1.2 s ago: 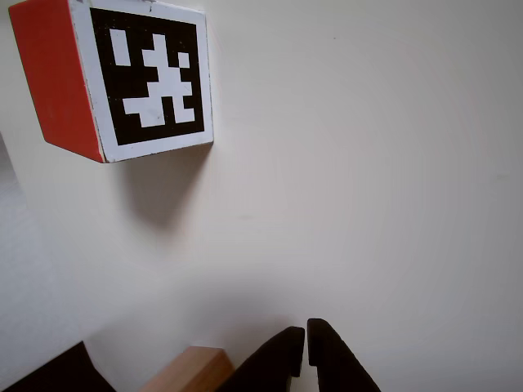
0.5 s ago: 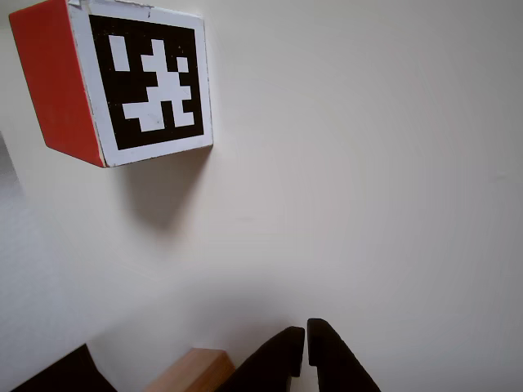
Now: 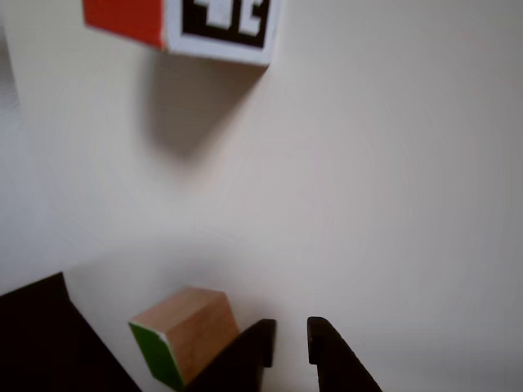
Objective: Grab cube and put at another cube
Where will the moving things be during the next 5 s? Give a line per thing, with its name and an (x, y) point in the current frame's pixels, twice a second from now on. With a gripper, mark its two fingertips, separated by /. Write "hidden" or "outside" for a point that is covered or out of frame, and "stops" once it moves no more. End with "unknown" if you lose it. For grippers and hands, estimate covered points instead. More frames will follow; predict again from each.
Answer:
wooden cube with green top: (186, 336) (224, 262) (221, 225) (200, 234) (179, 290) (177, 331) (207, 342) (222, 337) stops
black gripper: (270, 320)/(314, 318) (159, 317)/(315, 316) (97, 325)/(315, 315) (71, 330)/(315, 314) (61, 334)/(315, 315) (76, 330)/(315, 315) (117, 322)/(316, 315) (136, 319)/(318, 315) stops

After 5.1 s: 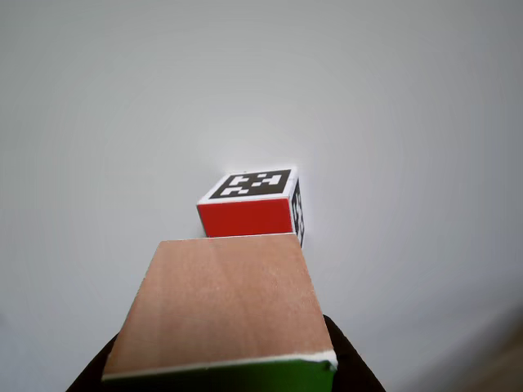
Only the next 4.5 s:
wooden cube with green top: (222, 336) (222, 336) (221, 336) (194, 330) (228, 236) (312, 131) (278, 100) (108, 91) (20, 84) (19, 90)
black gripper: (136, 319)/(318, 314) (136, 319)/(318, 314) (134, 319)/(317, 314) (103, 324)/(316, 314) (84, 326)/(315, 314) (205, 324)/(314, 317) (292, 326)/(314, 319) (297, 327)/(314, 320) stops

